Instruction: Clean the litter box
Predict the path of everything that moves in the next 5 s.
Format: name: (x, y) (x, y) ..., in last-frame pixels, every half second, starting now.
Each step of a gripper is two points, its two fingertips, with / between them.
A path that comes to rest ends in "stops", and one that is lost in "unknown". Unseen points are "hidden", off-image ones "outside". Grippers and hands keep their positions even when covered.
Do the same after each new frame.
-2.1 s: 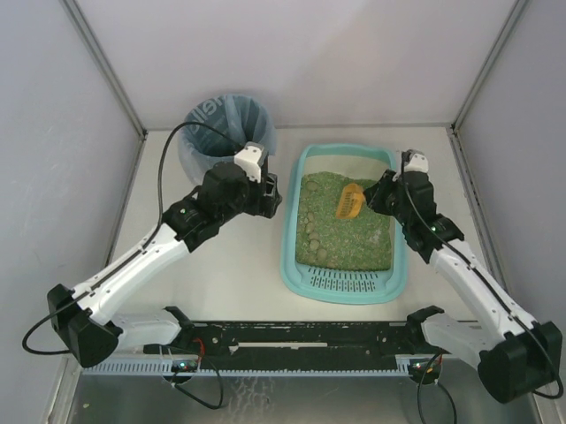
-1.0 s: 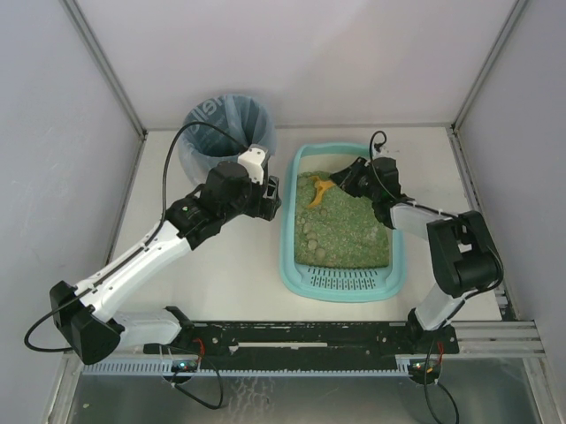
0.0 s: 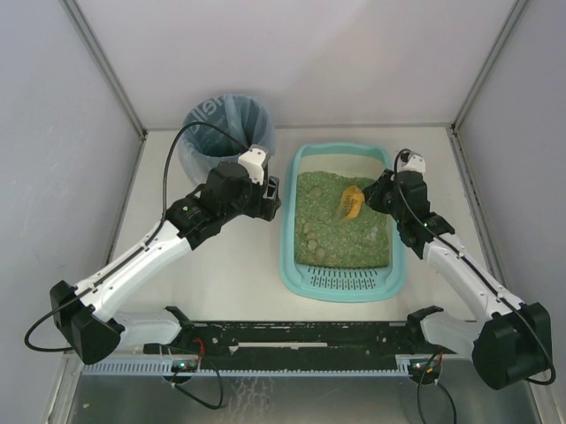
orange litter scoop: (356, 201) (346, 206) (330, 204) (332, 205) (360, 194) (361, 198) (360, 201) (361, 203) (358, 205) (351, 193) (342, 168)
grey-green litter clump: (324, 212) (321, 211) (315, 208) (316, 207) (342, 193) (346, 200) (346, 205) (347, 206) (344, 208) (336, 198) (325, 175)
robot's left gripper: (257, 194)/(280, 203) (255, 193)/(279, 202) (255, 194)/(279, 202) (255, 194)/(279, 202) (247, 185)/(272, 192) (242, 178)/(268, 185) (242, 178)/(268, 185) (241, 177)/(267, 184) (241, 177)/(267, 183) (231, 173)/(257, 177) (187, 162)/(215, 158)
robot's right gripper: (365, 190)/(368, 191) (347, 189)/(350, 190) (334, 194)/(336, 195) (347, 200)/(349, 202) (381, 197)/(382, 198) (391, 203)/(391, 204) (390, 206)/(390, 208) (387, 208)/(388, 209) (383, 209)/(383, 210) (381, 206)/(382, 207) (372, 172)/(372, 173)

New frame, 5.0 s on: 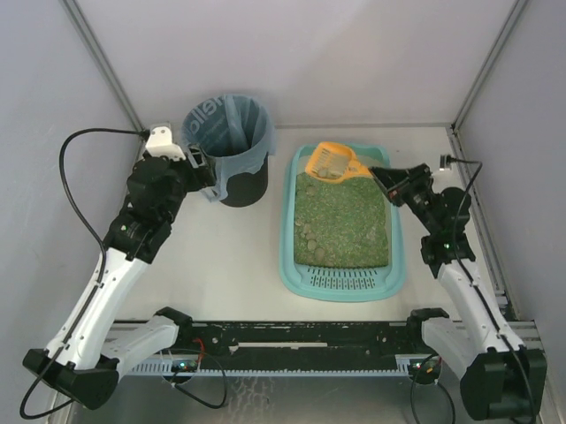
orange litter scoop: (341, 165) (297, 114) (260, 104) (290, 112) (353, 123) (351, 185) (329, 185) (322, 189) (326, 192) (341, 189) (361, 190)
grey-green litter clump: (324, 173) (281, 126) hidden hidden hidden hidden hidden hidden hidden hidden hidden
grey-green litter clump: (311, 190) (311, 190) (311, 190) (311, 190) (311, 190) (311, 190) (306, 189) (305, 192) (307, 192) (320, 186) (340, 187)
robot's left gripper: (186, 162)/(214, 158) (177, 162)/(205, 157) (176, 166)/(204, 161) (176, 167)/(204, 162) (198, 170)/(223, 168) (248, 193)/(272, 199) (249, 194)/(273, 202) (247, 194)/(271, 201) (246, 193)/(270, 200) (246, 193)/(270, 200) (241, 189)/(266, 196)
robot's right gripper: (370, 168)/(371, 170) (320, 104)/(321, 106) (270, 99)/(273, 97) (281, 101)/(284, 98) (373, 132)/(377, 132) (362, 177)/(365, 178) (335, 177)/(337, 178) (329, 187)/(331, 188) (341, 194)/(343, 195) (361, 192)/(362, 193) (377, 208)/(377, 209)

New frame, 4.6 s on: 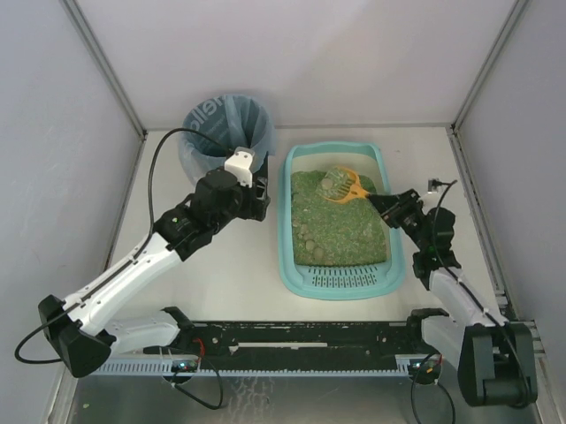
orange litter scoop: (348, 187) (367, 191) (351, 199) (346, 203) (350, 202) (349, 203) (345, 187) (334, 163) (285, 118) (255, 113) (264, 119)
grey-green litter clump: (326, 184) (345, 188) (333, 204) (328, 208) (331, 205) (342, 197) (341, 183) (330, 164) (277, 122) (239, 133) hidden
robot's left gripper: (245, 192)/(269, 199) (241, 189)/(266, 196) (242, 189)/(266, 196) (241, 189)/(266, 196) (241, 189)/(266, 196) (240, 189)/(265, 195) (234, 186)/(259, 191) (189, 169)/(214, 165) stops
robot's right gripper: (370, 195)/(371, 196) (389, 206)/(389, 207) (379, 212)/(379, 214) (377, 214)/(377, 215) (377, 212)/(377, 213) (376, 212)/(376, 213) (374, 208)/(374, 209) (365, 175)/(365, 176) (314, 125)/(315, 126) (275, 104)/(277, 104) (265, 121)/(269, 120)

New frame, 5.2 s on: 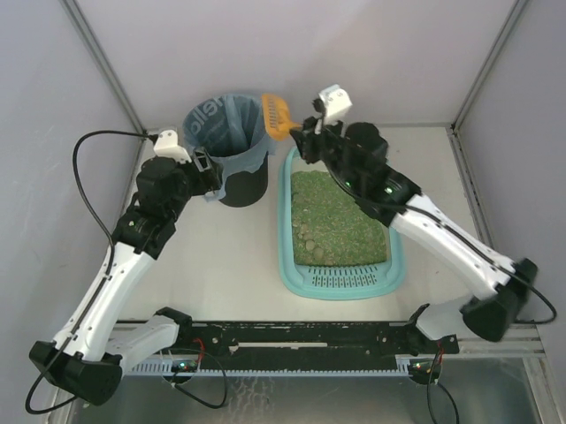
orange litter scoop: (280, 119) (353, 146) (362, 193) (358, 221) (349, 226) (335, 225) (326, 228) (331, 223) (342, 210) (350, 204) (351, 202)
robot's left gripper: (197, 169)/(221, 165) (229, 179)/(253, 180) (257, 198)/(280, 205) (253, 195)/(277, 202) stops
robot's right gripper: (294, 128)/(298, 126) (374, 156)/(378, 156) (368, 198)/(372, 197) (359, 216)/(363, 215) (347, 217)/(350, 217) (343, 219)/(345, 219) (329, 223)/(331, 224) (347, 223)/(349, 224) (365, 216)/(366, 218) (375, 213)/(376, 214) (378, 211)/(378, 213)

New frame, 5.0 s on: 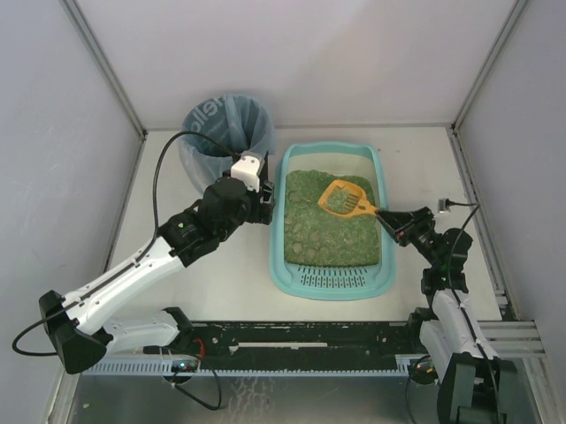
orange litter scoop: (351, 201) (342, 206) (345, 216) (344, 224) (329, 224) (325, 228) (336, 210) (343, 203) stops
grey-green litter clump: (314, 236) (314, 236) (314, 236) (314, 236) (308, 234) (311, 235) (323, 217) (330, 210) (333, 205) stops
robot's right gripper: (376, 212)/(376, 213) (368, 213)/(369, 214) (360, 219)/(363, 220) (354, 222)/(357, 222) (330, 225)/(332, 226) (340, 230)/(342, 231) (357, 219)/(358, 220) (362, 217)/(363, 218) (367, 215)/(367, 216) (369, 213)/(369, 214) (371, 213)/(372, 214)

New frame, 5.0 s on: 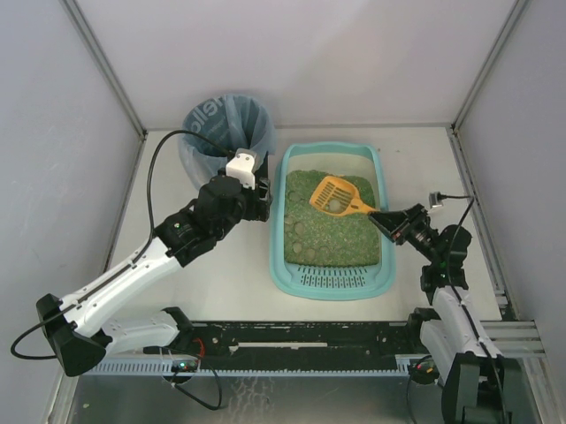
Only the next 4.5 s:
orange litter scoop: (343, 200) (339, 202) (340, 195) (334, 171) (321, 143) (276, 105) (261, 107) (288, 111) (348, 117) (349, 184)
grey-green litter clump: (334, 205) (330, 208) (329, 203) (324, 176) (311, 147) (265, 114) (247, 133) hidden hidden hidden
robot's left gripper: (247, 190)/(271, 197) (247, 190)/(272, 197) (248, 191)/(272, 197) (217, 177)/(243, 179) (169, 165)/(195, 159) (170, 166)/(196, 160) (171, 166)/(197, 160) (171, 166)/(197, 160) (178, 166)/(203, 161) (206, 173)/(231, 172)
robot's right gripper: (369, 213)/(370, 214) (367, 215)/(367, 216) (369, 213)/(370, 215) (368, 209)/(369, 210) (350, 154)/(351, 155) (297, 111)/(300, 111) (271, 120)/(274, 118) (285, 116)/(288, 113) (364, 137)/(368, 135) (364, 193)/(367, 193)

